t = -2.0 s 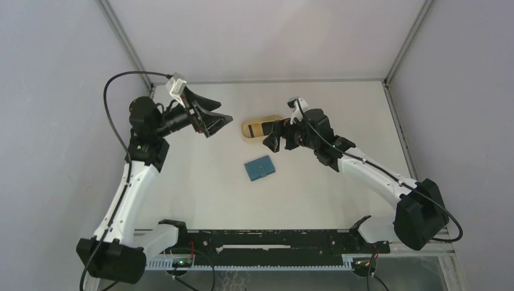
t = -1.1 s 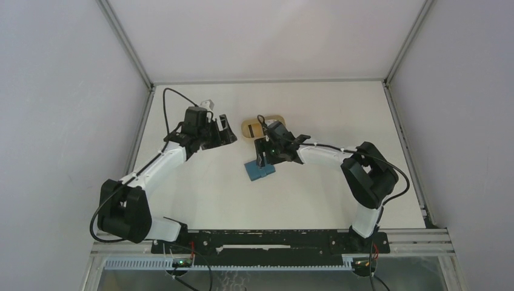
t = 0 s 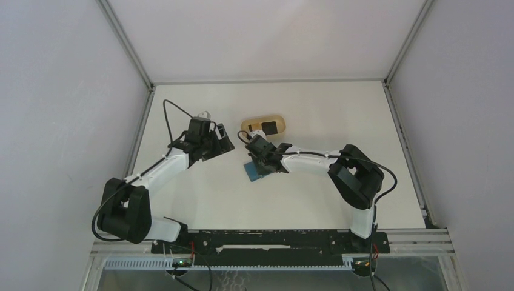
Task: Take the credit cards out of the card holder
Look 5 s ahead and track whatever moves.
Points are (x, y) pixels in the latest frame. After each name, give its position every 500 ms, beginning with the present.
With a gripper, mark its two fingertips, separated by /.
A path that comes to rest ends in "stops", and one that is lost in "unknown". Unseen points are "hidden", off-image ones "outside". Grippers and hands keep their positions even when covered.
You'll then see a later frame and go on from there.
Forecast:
blue card holder: (259, 168) (261, 170) (266, 172) (272, 169) (278, 168) stops
robot's left gripper: (217, 153)/(233, 147) (234, 159)/(250, 155) (241, 164)/(257, 159) (241, 164)/(256, 159) (241, 165)/(257, 160) (250, 167)/(264, 162) (263, 163)/(275, 158) (271, 160)/(280, 155) (254, 158)/(264, 154) (251, 165)/(261, 161) (261, 166)/(271, 162)
robot's right gripper: (261, 171)/(261, 171) (260, 170)/(260, 170) (264, 157)/(264, 157) (284, 155)/(284, 155) (297, 166)/(297, 166) (304, 166)/(304, 166) (300, 166)/(300, 166) stops

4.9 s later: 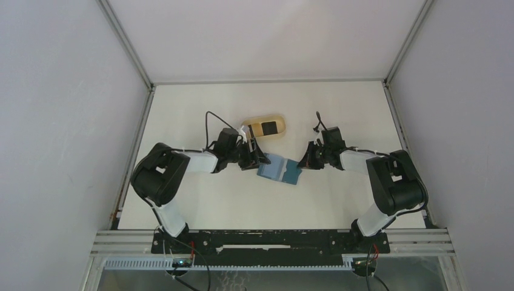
blue card holder: (279, 169) (279, 169) (279, 169) (279, 168) (279, 167) (276, 163) (270, 156) (261, 157) (261, 160) (265, 165) (268, 165)
black credit card: hidden hidden hidden hidden hidden hidden hidden hidden (271, 164) (278, 167) (281, 167)
gold credit card with black stripe: hidden hidden hidden hidden hidden hidden hidden hidden (266, 162) (272, 166) (276, 166)
robot's left gripper: (261, 166)/(270, 162) (264, 169)/(272, 164) (262, 169)/(265, 167) (261, 166)/(263, 165) (263, 163)/(263, 163) (262, 163)/(262, 163) (256, 151)/(256, 151) (248, 150)/(248, 150) (247, 150)/(247, 150) (250, 162)/(250, 162) (251, 165)/(251, 165)
robot's right gripper: (299, 166)/(299, 166) (298, 165)/(298, 165) (298, 165)/(298, 165) (298, 165)/(298, 165) (297, 166)/(297, 166) (295, 164)/(299, 165) (292, 158)/(304, 160) (294, 159)/(307, 161) (295, 159)/(308, 161) (287, 158)/(299, 159) (263, 152)/(276, 150)

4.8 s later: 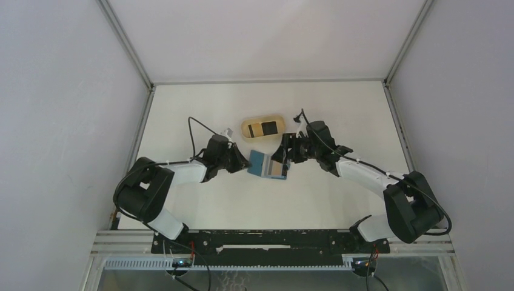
robot's right gripper: (272, 158)/(285, 156) (265, 155)/(277, 157) (277, 161)/(290, 164) (279, 161)/(290, 164) (286, 163)/(290, 164) (286, 161)/(289, 162) (288, 162)/(288, 162) (289, 158)/(289, 158) (295, 157)/(295, 157) (294, 158)/(294, 158) (289, 162)/(289, 162)

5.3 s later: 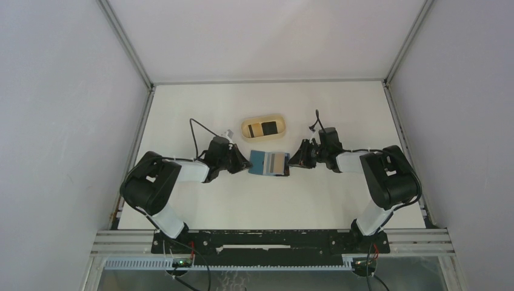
black credit card: (283, 165) (283, 165) (283, 165) (283, 165) (283, 165) (285, 165) (288, 167) (293, 166) (297, 156) (291, 136) (281, 120)
robot's right gripper: (288, 163)/(289, 164) (286, 164)/(289, 166) (283, 166)/(289, 168) (281, 166)/(287, 169) (280, 169)/(283, 171) (287, 171)/(287, 171) (293, 172)/(294, 173) (296, 172)/(296, 172) (301, 164)/(301, 164) (296, 142)/(296, 142) (283, 125)/(283, 125)

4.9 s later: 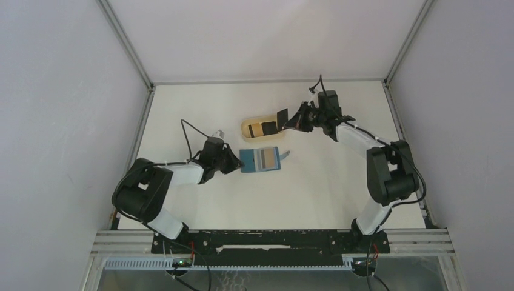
blue card holder: (260, 159) (258, 160) (256, 160) (255, 162) (253, 157) (248, 149) (250, 138) (253, 128) (254, 127) (258, 130) (257, 133)
black credit card: (282, 120) (275, 122) (272, 125) (273, 129) (273, 129) (273, 129) hidden hidden hidden hidden hidden
gold credit card with black stripe: (268, 158) (266, 159) (264, 159) (263, 160) (260, 158) (255, 150) (257, 140) (260, 130) (260, 131) (266, 133) (266, 134)
robot's left gripper: (242, 164)/(242, 164) (240, 165)/(240, 165) (239, 165)/(239, 165) (237, 165)/(237, 165) (237, 158)/(237, 158) (237, 148)/(237, 148) (236, 134)/(236, 134) (242, 129)/(242, 129) (243, 129)/(243, 129) (244, 132)/(244, 132) (244, 134)/(244, 134)
robot's right gripper: (285, 126)/(285, 126) (273, 126)/(273, 126) (275, 129)/(275, 129) (277, 126)/(283, 128) (273, 110)/(283, 112) (261, 127)/(266, 129) (250, 133)/(252, 135) (253, 129)/(254, 130) (256, 125)/(257, 126) (259, 129)/(259, 129) (264, 132)/(262, 132)

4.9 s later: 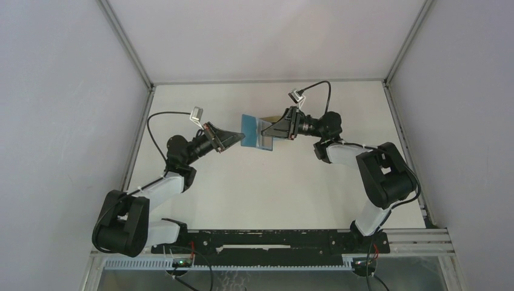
blue card holder: (257, 133) (257, 132) (258, 132) (256, 130) (257, 128) (258, 129) (256, 133) (258, 132) (261, 133) (255, 135) (247, 137)
robot's right gripper: (263, 132)/(262, 132) (263, 135)/(262, 135) (259, 137)/(258, 137) (258, 131)/(257, 131) (257, 127)/(257, 127) (259, 125)/(258, 125) (255, 129)/(256, 130) (256, 129)/(256, 130) (257, 129)/(257, 129) (263, 133)/(263, 133) (274, 136)/(274, 136)

